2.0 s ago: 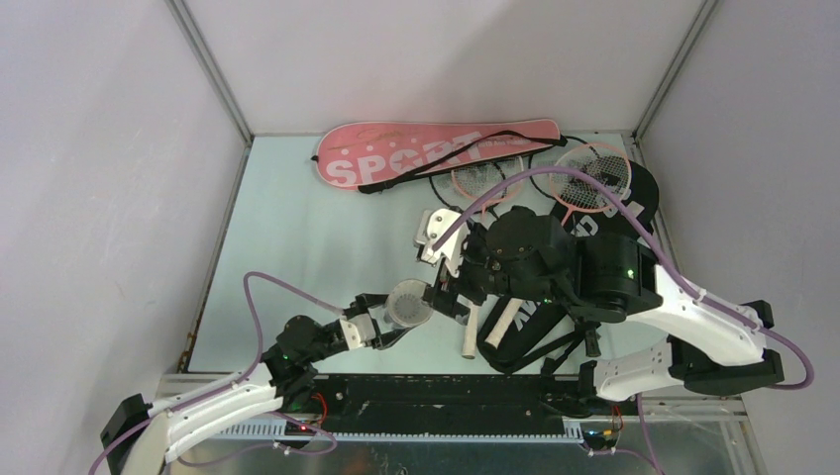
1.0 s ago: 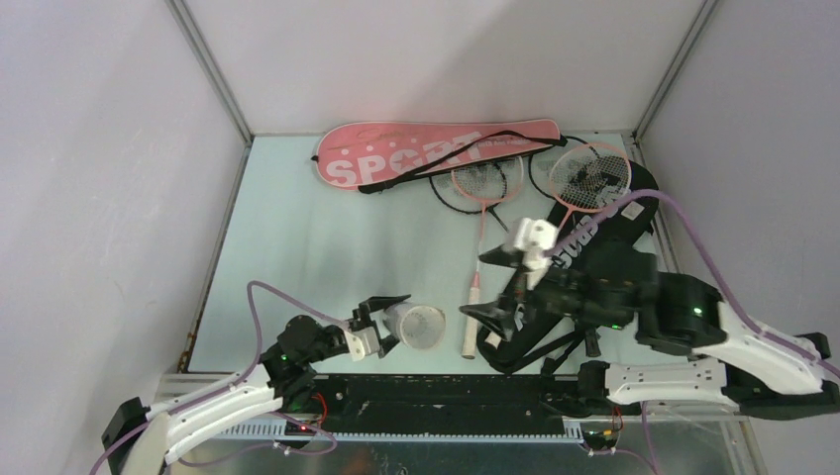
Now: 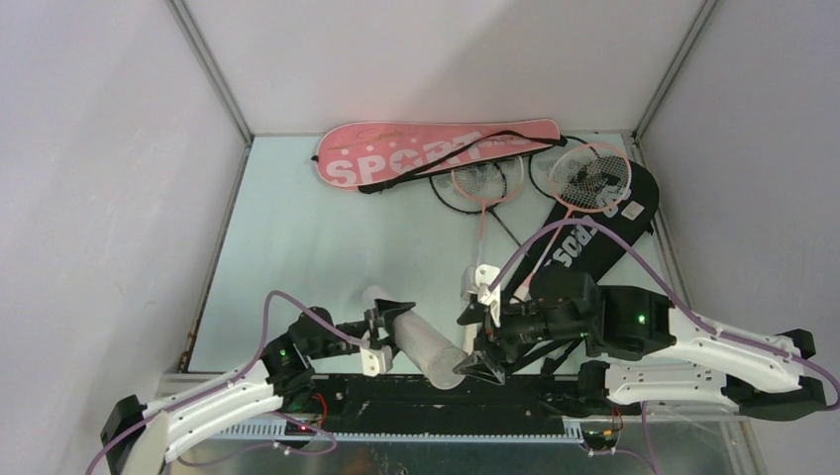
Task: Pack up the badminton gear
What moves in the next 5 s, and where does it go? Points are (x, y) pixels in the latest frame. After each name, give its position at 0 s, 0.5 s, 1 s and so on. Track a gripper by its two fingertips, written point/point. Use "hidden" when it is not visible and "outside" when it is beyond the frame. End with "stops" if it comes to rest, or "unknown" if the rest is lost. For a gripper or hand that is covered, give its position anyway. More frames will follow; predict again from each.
white shuttlecock tube: (413, 337) (413, 337) (412, 336) (412, 335) (403, 292) (407, 281) (407, 281) (382, 227) (311, 238) (291, 260) (289, 260)
robot's left gripper: (417, 308)/(419, 332) (417, 308)/(420, 332) (416, 307)/(419, 331) (415, 305)/(419, 330) (408, 280)/(420, 303) (409, 279)/(422, 302) (408, 281)/(420, 303) (381, 236)/(402, 248) (298, 244)/(321, 241) (275, 269)/(297, 268) (269, 262)/(305, 266)
robot's right gripper: (453, 369)/(456, 324) (449, 377)/(449, 332) (444, 378)/(445, 332) (451, 353)/(459, 306) (450, 311)/(470, 261) (421, 281)/(449, 230) (412, 280)/(442, 233) (460, 224)/(503, 191) (478, 214)/(522, 200) (491, 211)/(530, 200) (494, 204)/(533, 193)

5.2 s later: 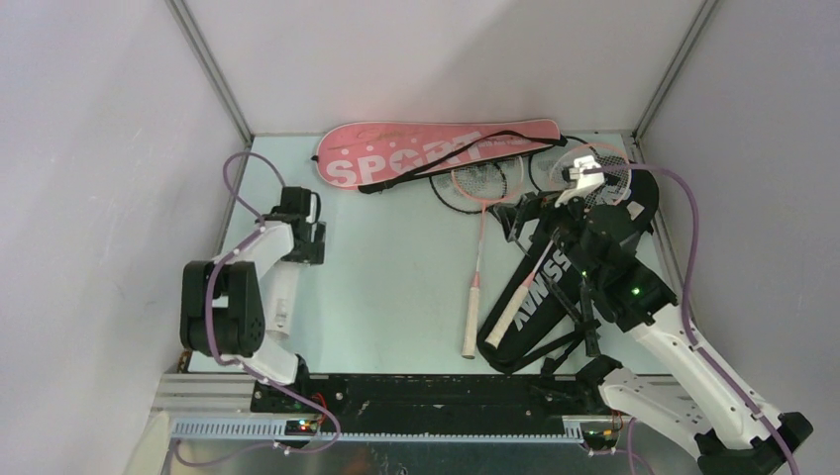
pink racket bag: (428, 152) (428, 152) (428, 152) (428, 152) (428, 152) (428, 152) (431, 155) (458, 145) (523, 106) (535, 114) (525, 138)
robot's left gripper: (272, 260)/(309, 262) (300, 180)/(338, 180) (359, 224)/(391, 225) (353, 229)/(386, 228) (349, 230)/(382, 229) (343, 232)/(377, 230) (342, 238)/(376, 235) (347, 227)/(381, 228) (382, 235)/(414, 244) (411, 234)/(443, 239) (427, 213)/(448, 197)
robot's right gripper: (498, 204)/(537, 193) (517, 205)/(551, 209) (486, 163)/(507, 182) (484, 137)/(497, 155) (490, 146)/(495, 152) (485, 144)/(492, 160) (482, 140)/(483, 144) (510, 109)/(510, 109) (544, 67)/(544, 67) (559, 74)/(559, 74) (556, 125)/(556, 125)

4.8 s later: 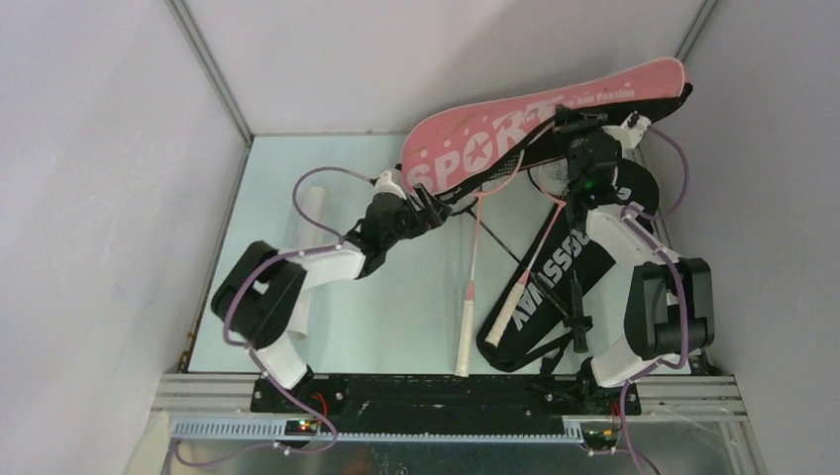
pink racket bag: (530, 131) (514, 152) (508, 150) (498, 156) (480, 171) (465, 181) (453, 186) (440, 192) (440, 211) (442, 225) (439, 228)
pink badminton racket: (475, 240) (473, 247) (470, 246) (465, 249) (456, 257) (452, 264) (456, 269) (466, 268) (465, 268) (458, 267) (448, 260)
robot's left gripper: (423, 218)/(449, 207) (432, 211)/(449, 191) (436, 197)/(450, 176) (437, 174)/(439, 169) (417, 160)/(417, 160) (410, 172)/(410, 172) (397, 176)/(397, 176) (382, 156)/(382, 156) (390, 214)/(390, 214) (405, 228)/(405, 228) (379, 223)/(379, 223)
robot's right gripper: (559, 107)/(559, 107) (549, 153)/(549, 153) (538, 160)/(538, 160) (534, 170)/(534, 170) (510, 192)/(523, 210) (431, 252)/(458, 250) (448, 278)/(448, 278) (479, 270)/(480, 270) (465, 283)/(465, 283) (448, 270)/(448, 269) (453, 272)/(478, 249)

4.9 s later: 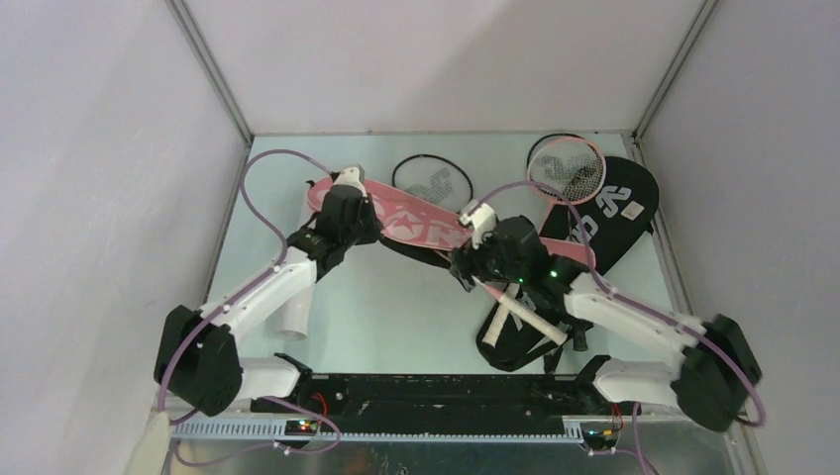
pink racket bag: (440, 228) (434, 228) (434, 226) (432, 219) (419, 192) (417, 186) (413, 182) (411, 176) (414, 177) (427, 195) (438, 234)
pink badminton racket: (449, 260) (444, 259) (438, 252) (428, 239) (413, 220) (403, 220) (400, 220) (401, 218) (403, 216) (405, 223) (404, 263)
second pink badminton racket: (537, 237) (537, 237) (537, 237) (525, 231) stops
robot's left gripper: (380, 224)/(380, 224) (368, 211)/(368, 211) (372, 203)/(372, 203) (374, 200)/(374, 200) (371, 191)/(371, 191) (377, 190)/(407, 192) (355, 243)/(386, 238) (351, 245)/(374, 226) (371, 222)/(385, 201) (369, 235)/(386, 214) (371, 256)/(384, 238)
robot's right gripper: (450, 270)/(474, 247) (494, 318)/(525, 305) (503, 305)/(513, 299) (491, 282)/(495, 278) (478, 260)/(481, 255) (450, 240)/(450, 240) (438, 244)/(453, 220) (441, 221)/(450, 196) (443, 202)/(443, 202) (445, 201)/(445, 201) (444, 234)/(444, 234)

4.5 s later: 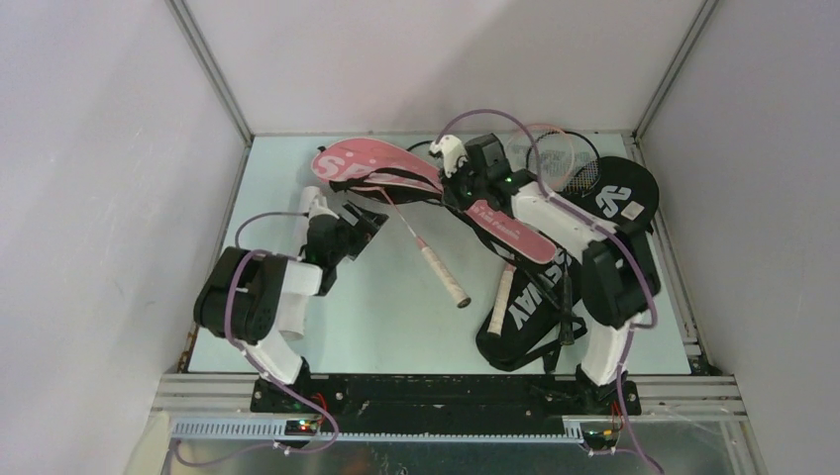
pink racket bag: (428, 197) (439, 238) (448, 272) (451, 272) (450, 274) (448, 279) (430, 287) (420, 291) stops
pink badminton racket: (406, 223) (404, 266) (403, 302) (405, 303) (408, 305) (404, 304) (378, 296) (371, 288) (377, 279) (379, 274) (389, 266)
robot's left gripper: (369, 236)/(386, 216) (370, 256)/(383, 239) (377, 264)/(387, 246) (379, 273)/(386, 256) (393, 262)/(400, 251) (401, 242)/(402, 242) (374, 226)/(374, 226) (375, 221)/(375, 221) (381, 216)/(381, 216) (382, 215)/(382, 215) (381, 218)/(394, 217)
robot's right gripper: (445, 199)/(445, 199) (444, 243)/(444, 243) (440, 271)/(440, 271) (445, 264)/(445, 264) (446, 263)/(446, 263) (448, 260)/(448, 260) (463, 271)/(488, 267) (430, 287)/(454, 267) (395, 378)/(396, 328) (382, 373)/(374, 329) (375, 342)/(375, 337)

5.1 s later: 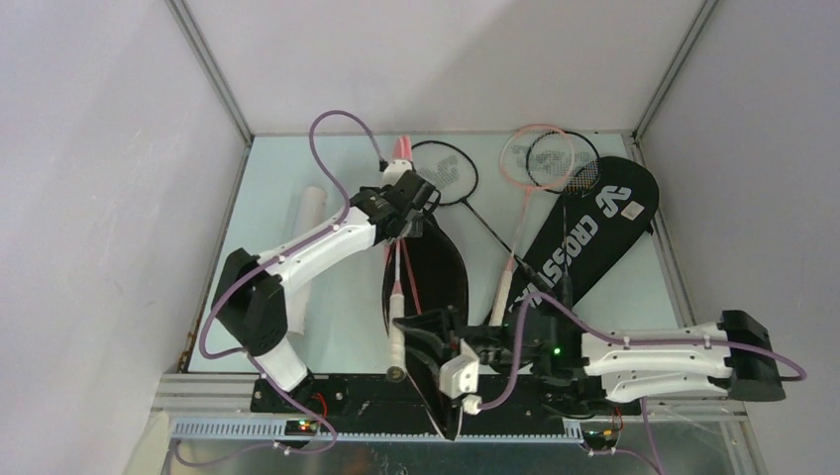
pink racket bag: (425, 289) (422, 285) (420, 282) (413, 279) (406, 274) (405, 272) (411, 281) (408, 285) (404, 286) (401, 283) (398, 250)
pink badminton racket: (398, 261) (403, 260) (407, 258) (400, 258) (391, 257) (390, 264) (406, 281) (402, 285) (396, 285) (390, 282) (385, 248)
robot's left gripper: (371, 224)/(405, 225) (353, 241)/(393, 240) (373, 269)/(408, 270) (390, 271)/(390, 271) (380, 267)/(380, 267) (380, 265)/(380, 265) (388, 270)/(388, 270) (389, 272)/(389, 272) (392, 273)/(392, 273) (389, 269)/(389, 269) (381, 232)/(381, 232)
robot's right gripper: (392, 333)/(392, 325) (409, 324)/(411, 313) (405, 331)/(406, 318) (405, 332)/(404, 320) (380, 334)/(377, 323) (396, 352)/(393, 330) (438, 361)/(448, 316) (419, 332)/(440, 312) (386, 327)/(398, 321) (391, 307)/(418, 291) (515, 236)/(550, 242)

